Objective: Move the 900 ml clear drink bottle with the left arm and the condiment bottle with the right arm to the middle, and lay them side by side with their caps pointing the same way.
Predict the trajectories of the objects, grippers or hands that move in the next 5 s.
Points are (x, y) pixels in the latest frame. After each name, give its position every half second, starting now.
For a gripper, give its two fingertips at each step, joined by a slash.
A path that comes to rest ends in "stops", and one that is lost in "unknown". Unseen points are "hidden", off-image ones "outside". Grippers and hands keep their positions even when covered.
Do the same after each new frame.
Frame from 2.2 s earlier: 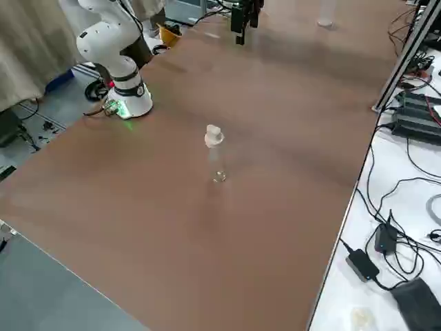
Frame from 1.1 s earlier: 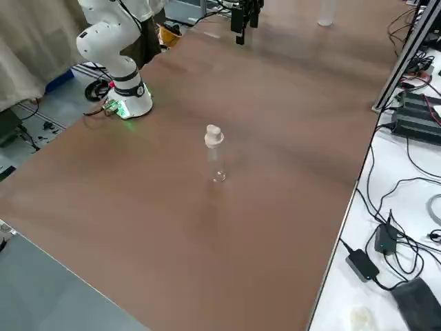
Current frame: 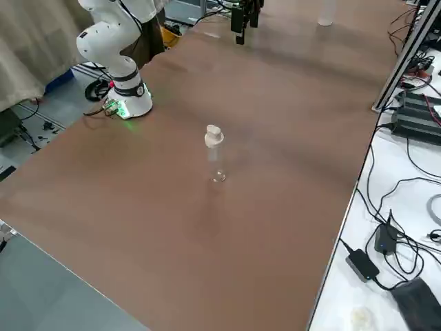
clear drink bottle with blue cap: (328, 3) (328, 3) (328, 3) (328, 3) (328, 3) (328, 3) (329, 4) (329, 7) (323, 12) (323, 14) (321, 17)
left gripper: (240, 44)/(254, 27) (240, 44)/(254, 27) (240, 44)/(254, 27) (240, 44)/(254, 27) (240, 44)/(254, 27) (240, 44)/(254, 27) (240, 44)/(254, 27) (240, 44)/(254, 27) (240, 44)/(254, 27) (240, 44)/(254, 27) (234, 55)/(249, 37)

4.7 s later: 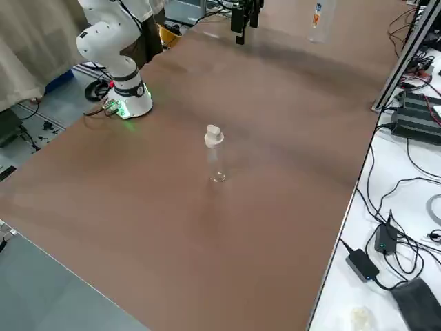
clear condiment bottle with white cap: (216, 154) (216, 154) (216, 154) (216, 154) (216, 154) (216, 154) (216, 154) (217, 154) (222, 148) (245, 116) (267, 90)
clear drink bottle with blue cap: (322, 15) (320, 18) (317, 21) (316, 24) (316, 27) (317, 30) (319, 34) (320, 38) (322, 41) stops
left gripper: (240, 44)/(254, 27) (230, 62)/(245, 44) (220, 80)/(237, 61) (213, 98)/(231, 79) (212, 118)/(229, 98) (212, 137)/(227, 118) (211, 138)/(223, 122) (211, 139)/(220, 126) (216, 133)/(222, 123) (241, 97)/(247, 87) (266, 69)/(269, 62)
right gripper: outside outside outside outside outside (316, 6)/(331, 10) (318, 10)/(333, 13) (319, 13)/(334, 16) (320, 16)/(336, 19) stops

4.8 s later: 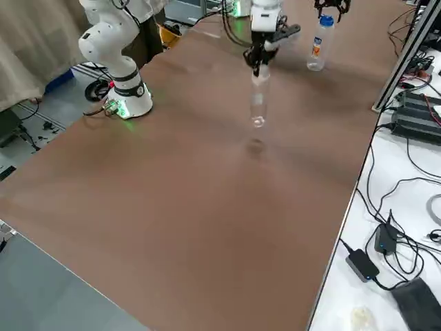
clear condiment bottle with white cap: (259, 97) (278, 80) (292, 67) (287, 66) stops
left gripper: (256, 75)/(263, 66) (281, 60)/(278, 56) (300, 47)/(290, 47) (297, 46)/(287, 46) (297, 48)/(287, 47) (300, 45)/(286, 44) (305, 38)/(286, 39) (301, 33)/(287, 31) (290, 28)/(290, 20) (291, 26)/(287, 16) (297, 27)/(282, 19)
right gripper: (319, 17)/(338, 21) outside outside outside (311, 1)/(329, 4) (314, 5)/(331, 8) (318, 11)/(335, 14) (320, 17)/(335, 17) (321, 22)/(334, 19) (324, 23)/(334, 17) (328, 20)/(335, 13)

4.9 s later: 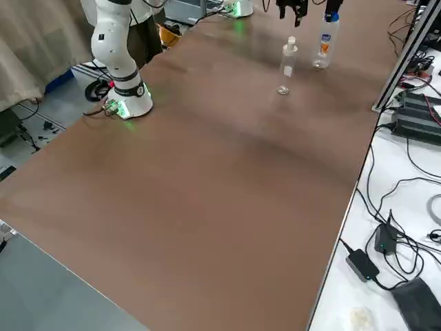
clear condiment bottle with white cap: (287, 67) (287, 67) (287, 67) (287, 67) (287, 67) (287, 66) (289, 66) (294, 65) (299, 64) stops
left gripper: (297, 26)/(282, 18) (298, 31)/(281, 25) (299, 36)/(280, 32) (300, 41)/(280, 39) (298, 43)/(282, 41) (296, 45)/(285, 42) (296, 46)/(289, 42) (300, 45)/(296, 40) (304, 44)/(304, 37) stops
right gripper: (328, 21)/(335, 13) (327, 18)/(336, 14) (326, 16)/(337, 15) (325, 13)/(338, 17) (325, 8)/(340, 11) (325, 3)/(342, 6) (325, 0)/(343, 3) outside outside outside outside

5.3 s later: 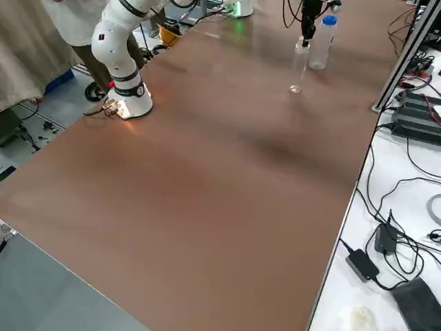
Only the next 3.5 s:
left gripper: (305, 46)/(307, 38) (308, 45)/(308, 35) (311, 44)/(310, 33) (296, 43)/(298, 30) (270, 42)/(277, 28) (243, 41)/(256, 26) (243, 39)/(256, 24) (243, 38)/(256, 22)

